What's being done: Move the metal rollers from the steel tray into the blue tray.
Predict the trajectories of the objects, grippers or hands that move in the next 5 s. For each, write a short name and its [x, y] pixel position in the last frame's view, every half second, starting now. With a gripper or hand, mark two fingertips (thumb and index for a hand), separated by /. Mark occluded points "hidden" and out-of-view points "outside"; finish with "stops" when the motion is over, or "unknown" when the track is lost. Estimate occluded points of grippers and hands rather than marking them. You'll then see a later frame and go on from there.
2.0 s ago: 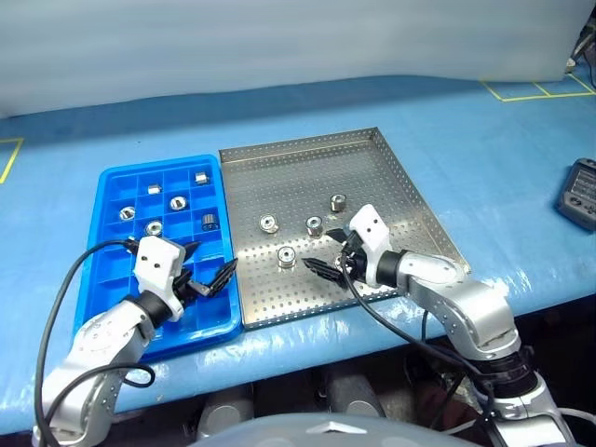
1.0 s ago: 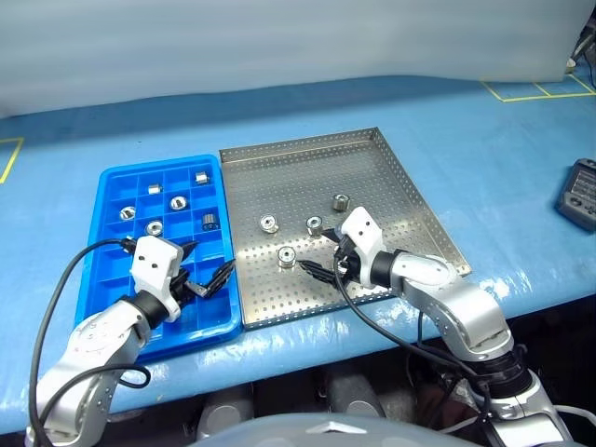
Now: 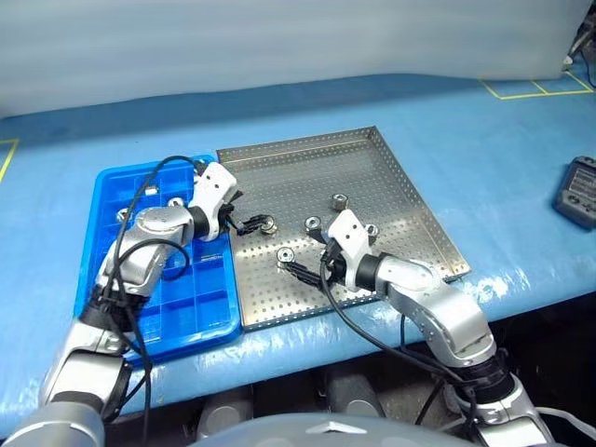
silver metal roller: [267, 224] [240, 209] [209, 189] [178, 170] [107, 226] [119, 260] [120, 264] [105, 277] [102, 279] [110, 274] [120, 266]
silver metal roller: [285, 257] [284, 257] [285, 257] [286, 257] [292, 256] [291, 256] [289, 256] [279, 256] [277, 258] [238, 260] [189, 267]
left gripper: [243, 193]/[269, 217] [224, 186]/[244, 201] [194, 172]/[211, 181] [165, 158]/[179, 160] [95, 220]/[106, 217] [108, 249]/[128, 246] [204, 184]/[240, 200] [276, 227]/[295, 255] [275, 244]/[284, 266] [231, 253]/[246, 267] [178, 264]/[199, 270]
right gripper: [308, 233]/[283, 264] [301, 234]/[277, 265] [295, 234]/[271, 266] [289, 235]/[265, 267] [282, 240]/[260, 274] [281, 240]/[259, 274] [308, 238]/[286, 271] [328, 245]/[303, 274] [325, 244]/[299, 273] [306, 248]/[284, 281] [285, 252]/[266, 289]

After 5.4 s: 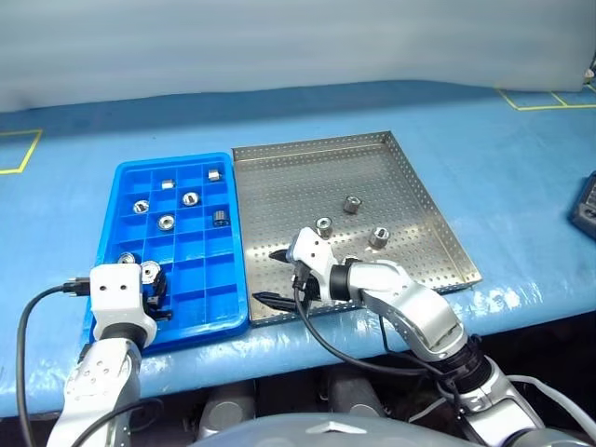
silver metal roller: [128, 261] [121, 265] [113, 271] [107, 275] [107, 275] [107, 275] [106, 275] [104, 278] [104, 278] [114, 270] [126, 262]
silver metal roller: [149, 272] hidden hidden hidden hidden [145, 290] [145, 290] [143, 292] [143, 292] [152, 286] [162, 279]
silver metal roller: [324, 226] [320, 226] [313, 226] [304, 222] [295, 214] [285, 205] [281, 202] [275, 200] [253, 175] [198, 223] [136, 290]
silver metal roller: [379, 237] [375, 236] [368, 234] [363, 232] [363, 232] [363, 232] [362, 231] [360, 231] [360, 231] [369, 234] [379, 238]
silver metal roller: [352, 204] [347, 204] [340, 202] [335, 201] [335, 201] [334, 200] [334, 200] [332, 200] [332, 200] [340, 202] [352, 204]
left gripper: [136, 272]/[162, 272] [173, 247]/[202, 253] [220, 212]/[251, 227] [250, 205]/[282, 224] [256, 206]/[288, 225] [262, 208]/[293, 226] [266, 195]/[295, 210] [265, 194]/[285, 203] [244, 171]/[265, 175] [188, 219]/[213, 220] [124, 287]/[154, 285]
right gripper: [269, 255]/[252, 295] [276, 253]/[258, 291] [286, 248]/[265, 284] [294, 248]/[271, 282] [294, 248]/[271, 282] [295, 249]/[272, 282] [292, 249]/[269, 283] [291, 250]/[267, 283] [287, 250]/[264, 284] [273, 254]/[253, 291] [257, 259]/[242, 300]
human hand: outside outside [475, 255]/[477, 242] [437, 225]/[438, 215] [455, 253]/[453, 241] [474, 281]/[469, 267] outside outside outside outside outside

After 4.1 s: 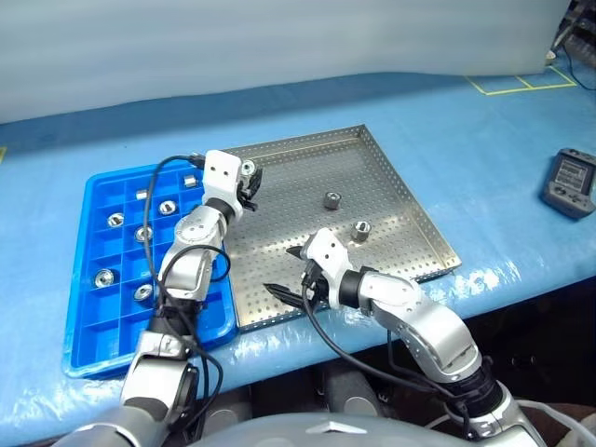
silver metal roller: [104, 277] [116, 269] [128, 260] [128, 260] [112, 271] [108, 274] [107, 275] [107, 275] [106, 276] [107, 274] [113, 270]
silver metal roller: [143, 292] [154, 285] [164, 277] [161, 278] hidden [146, 289] [145, 290] [145, 290] [144, 290] [146, 289] [151, 286]
silver metal roller: [248, 170] [186, 237] [124, 304] hidden [108, 335] [105, 340] [104, 341] [104, 341] [103, 342] [104, 340] [109, 335]
silver metal roller: [360, 231] [371, 235] [381, 238] [380, 238] hidden hidden [360, 209] [323, 214] [302, 224] [291, 231] [293, 227]
silver metal roller: [332, 200] [343, 203] [354, 205] [353, 205] [338, 202] [335, 201] [334, 201] [329, 200] [319, 199] [318, 199] [327, 200]
silver metal roller: hidden hidden [353, 265] [352, 265] [340, 264] stops
left gripper: [238, 165]/[261, 169] [175, 233]/[202, 233] [112, 301]/[143, 298] [98, 283]/[153, 276] [192, 215]/[237, 225] [218, 224]/[260, 239] [238, 233]/[278, 252] [243, 235]/[283, 255] [246, 234]/[285, 254] [244, 235]/[284, 254] [236, 244]/[276, 263]
right gripper: [286, 250]/[263, 284] [270, 255]/[251, 293] [254, 260]/[239, 302] [259, 260]/[243, 301] [328, 222]/[302, 235] [343, 220]/[318, 233] [358, 220]/[335, 231] [349, 217]/[325, 228] [330, 209]/[305, 221] [306, 207]/[281, 220] [297, 211]/[273, 224]
human hand: outside outside outside outside outside outside [362, 212]/[352, 206] [401, 267]/[393, 251] [508, 355]/[498, 339] outside outside

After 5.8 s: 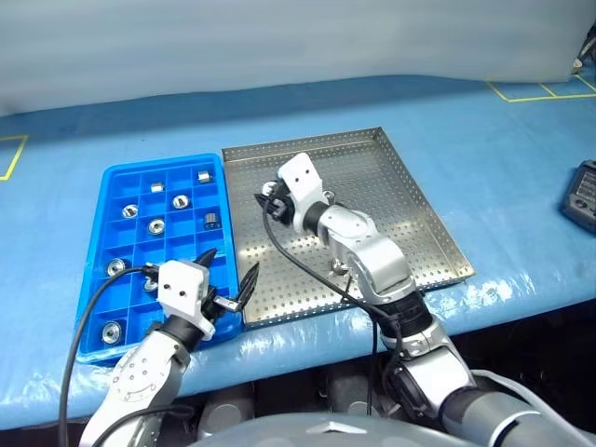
silver metal roller: [116, 267] [134, 255] [146, 248] [141, 251] [131, 257] [125, 262] stops
silver metal roller: [153, 284] [169, 274] [178, 269] [174, 271] [170, 273] hidden hidden hidden [160, 278] stops
silver metal roller: [112, 332] hidden hidden hidden [123, 321] [117, 326] stops
silver metal roller: [271, 191] [216, 206] [204, 231] [204, 240] [204, 244] hidden [248, 189] [329, 214] [349, 221] hidden hidden
silver metal roller: [328, 199] [344, 202] [356, 204] [352, 203] [342, 201] [335, 200] stops
silver metal roller: [341, 265] [357, 268] [366, 271] hidden hidden [347, 267] stops
left gripper: [216, 249]/[259, 263] [175, 268]/[224, 274] [165, 273]/[216, 276] [178, 263]/[228, 269] [193, 254]/[239, 263] [201, 250]/[245, 262] [203, 251]/[247, 263] [205, 251]/[249, 263] [207, 250]/[251, 263] [211, 250]/[254, 264] [214, 251]/[258, 265]
right gripper: [277, 184]/[255, 195] [221, 200]/[203, 215] [209, 224]/[193, 241] [231, 217]/[211, 234] [267, 205]/[243, 221] [290, 202]/[264, 217] [287, 203]/[262, 217] [287, 203]/[261, 218] [285, 201]/[260, 214] [308, 191]/[281, 203] [341, 185]/[314, 195]
human hand: outside [494, 317]/[481, 305] [329, 202]/[329, 189] [230, 198]/[225, 190] [192, 235]/[177, 230] [190, 250]/[171, 250] [239, 206]/[224, 201] [336, 220]/[318, 210] [458, 342]/[440, 335] outside outside

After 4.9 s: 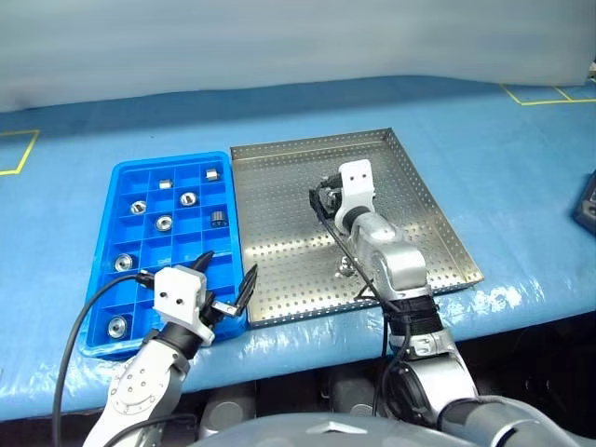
silver metal roller: [124, 263] [120, 265] [119, 265] [119, 265] [137, 254] [156, 242] [165, 238] [143, 251] [126, 261] stops
silver metal roller: [158, 280] [155, 282] [155, 282] hidden hidden [188, 264] [194, 260] [176, 270] hidden hidden [162, 278]
silver metal roller: [117, 327] [114, 330] [114, 330] [114, 331] [128, 317] [144, 302] [151, 296] [132, 311] [118, 322] stops
silver metal roller: hidden hidden [343, 223] [320, 196] [260, 202] [221, 222] [223, 232] [207, 239] [194, 246] stops
silver metal roller: [333, 199] [330, 198] [330, 198] hidden hidden [366, 206] [374, 208] hidden hidden [334, 198] hidden
silver metal roller: [347, 266] [344, 265] [344, 265] [344, 265] [359, 269] [374, 274] [381, 277] hidden hidden hidden hidden
left gripper: [213, 250]/[257, 264] [216, 251]/[259, 266] [217, 250]/[260, 265] [200, 253]/[243, 264] [152, 276]/[203, 276] [122, 292]/[177, 283] [128, 279]/[183, 273] [150, 256]/[201, 257] [166, 248]/[214, 251] [168, 252]/[216, 254] [162, 258]/[211, 259]
right gripper: [339, 181]/[311, 191] [343, 194]/[317, 201] [350, 211]/[328, 217] [330, 189]/[309, 195] [267, 195]/[247, 206] [225, 214]/[206, 228] [231, 213]/[211, 232] [288, 187]/[261, 198] [337, 184]/[305, 185] [332, 188]/[305, 188] [287, 185]/[265, 192]

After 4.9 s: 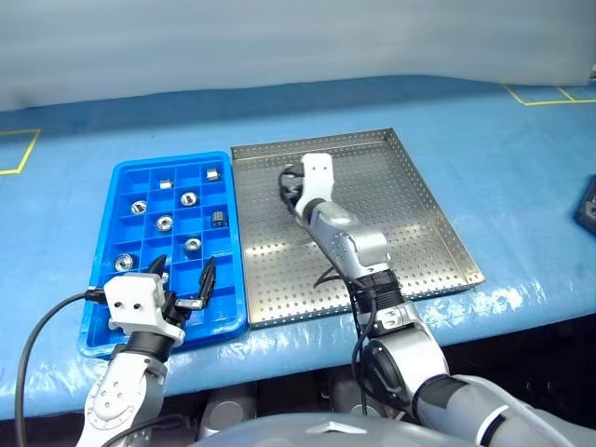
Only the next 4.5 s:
silver metal roller: [125, 263] [134, 255] [141, 251] [139, 253] [119, 266] [115, 269] [125, 262] [139, 252] [161, 239] [165, 237]
silver metal roller: [160, 278] [168, 275] [174, 271] [176, 269] hidden hidden hidden [173, 272] [191, 261] [195, 259]
silver metal roller: [116, 322] hidden hidden hidden [113, 323] [109, 327] hidden hidden [148, 292] [150, 289]
silver metal roller: [193, 247] [200, 243] [208, 240] [205, 241] [188, 248] [184, 250] [193, 245] [205, 240] [225, 233] [228, 232]
silver metal roller: hidden [215, 219] [235, 260] [231, 267] [218, 272] [214, 274] [222, 271] [229, 268] hidden [252, 262]
silver metal roller: hidden hidden [363, 269] hidden [344, 265] [344, 259] [295, 240] [242, 234] [218, 274] [218, 295]
left gripper: [165, 255]/[213, 257] [153, 269]/[202, 269] [155, 272]/[204, 269] [170, 255]/[217, 259] [190, 248]/[234, 255] [196, 249]/[238, 256] [163, 258]/[211, 261] [127, 277]/[181, 273] [108, 299]/[166, 286] [123, 281]/[178, 274]
right gripper: [304, 179]/[282, 183] [216, 210]/[195, 226] [237, 250]/[215, 263] [267, 219]/[246, 241] [340, 217]/[314, 234] [348, 249]/[327, 266] [300, 231]/[280, 248] [247, 226]/[230, 245] [222, 263]/[206, 288] [232, 252]/[212, 284]

